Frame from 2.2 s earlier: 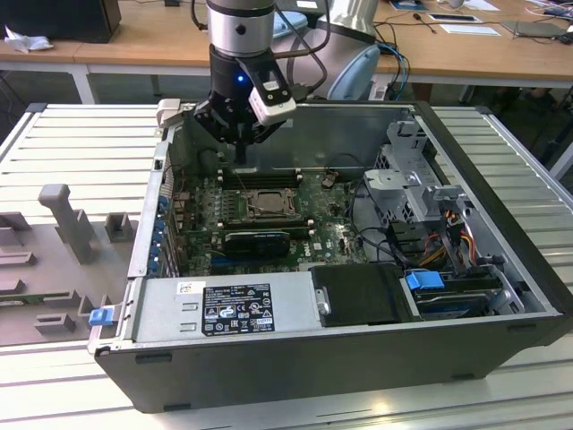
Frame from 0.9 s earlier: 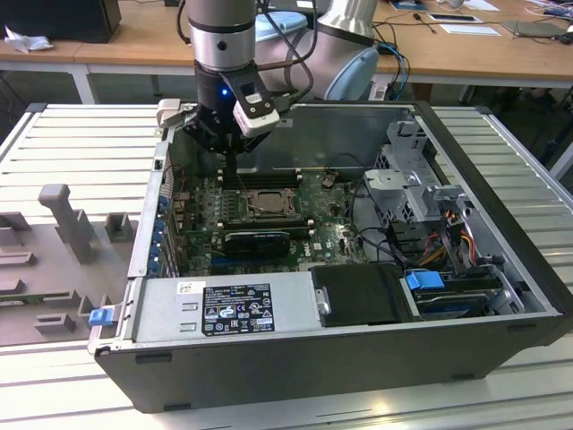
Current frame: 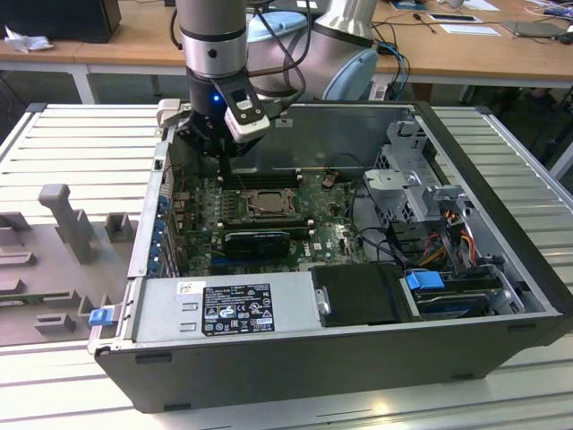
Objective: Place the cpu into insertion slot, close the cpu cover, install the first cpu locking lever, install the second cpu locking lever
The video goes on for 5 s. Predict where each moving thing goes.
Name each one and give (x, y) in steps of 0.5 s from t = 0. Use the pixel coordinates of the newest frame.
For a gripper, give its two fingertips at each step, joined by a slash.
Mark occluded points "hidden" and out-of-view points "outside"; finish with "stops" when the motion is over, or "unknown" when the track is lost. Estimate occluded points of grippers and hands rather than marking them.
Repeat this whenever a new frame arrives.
metal CPU locking lever: (242, 183) (242, 183) (242, 183) (242, 183) (242, 183) (242, 183) (242, 183) (242, 183) (253, 183) (265, 183) (265, 183)
gripper: (226, 175)/(225, 175) (226, 176)/(225, 176) (226, 178)/(225, 178) (226, 179)/(226, 179) (226, 178)/(226, 178) (226, 176)/(226, 176) (224, 174)/(224, 174) (226, 172)/(226, 172) (240, 171)/(240, 171) (258, 172)/(258, 172) (262, 169)/(261, 169)

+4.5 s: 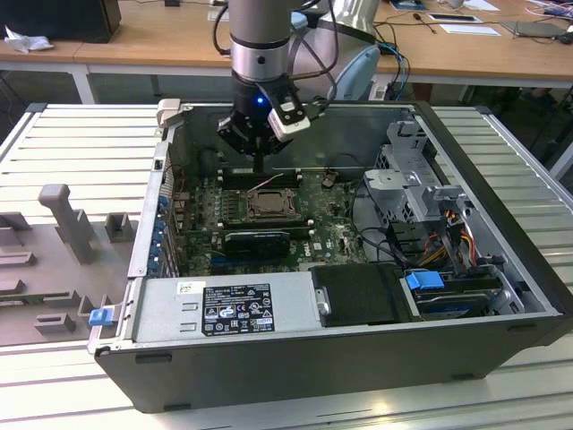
gripper: (258, 172)/(258, 172) (262, 169)/(261, 169) (262, 174)/(262, 174) (266, 178)/(266, 178) (269, 179)/(268, 179) (274, 181)/(274, 181) (276, 182)/(276, 182) (278, 183)/(277, 183) stops

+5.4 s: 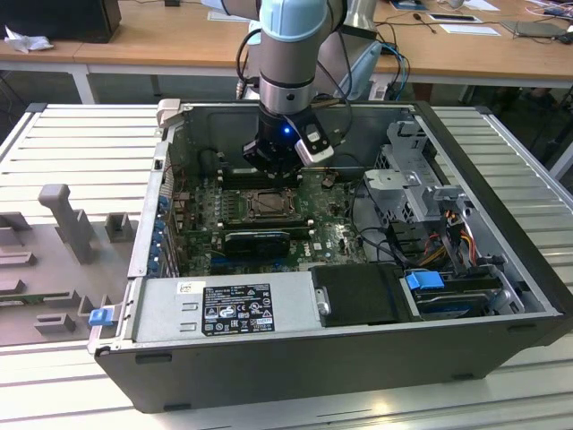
gripper: (278, 187)/(277, 187) (278, 188)/(277, 188) (278, 188)/(277, 189) (278, 189)/(277, 189) (278, 186)/(277, 186) (278, 179)/(278, 179) (278, 180)/(278, 180) (279, 180)/(278, 180) (279, 181)/(278, 181) (279, 182)/(279, 182) (279, 171)/(279, 171)

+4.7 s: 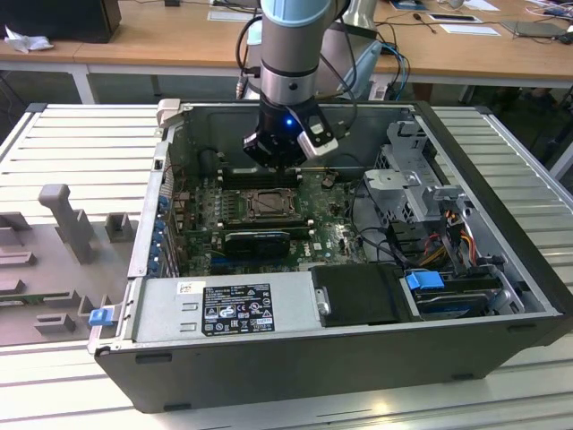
gripper: (279, 181)/(279, 181) (280, 170)/(279, 170) (280, 177)/(280, 177) (281, 192)/(281, 192) (282, 199)/(282, 199) (282, 204)/(282, 204) (280, 208)/(280, 208) (265, 210)/(264, 210) (262, 213)/(261, 213) (259, 217)/(258, 217) (255, 216)/(255, 216)

